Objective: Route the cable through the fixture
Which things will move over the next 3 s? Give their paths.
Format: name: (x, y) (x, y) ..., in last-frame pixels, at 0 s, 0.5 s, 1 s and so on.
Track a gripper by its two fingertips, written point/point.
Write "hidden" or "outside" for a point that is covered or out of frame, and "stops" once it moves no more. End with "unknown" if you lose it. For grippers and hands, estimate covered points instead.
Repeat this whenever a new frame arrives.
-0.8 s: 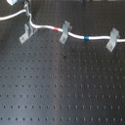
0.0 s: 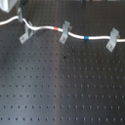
robot gripper: (21, 21)/(23, 20) (20, 22)/(22, 20) (21, 22)/(23, 21) (22, 22)/(24, 21) (22, 22)/(24, 21) (22, 22)/(24, 20) (22, 24)/(25, 22)

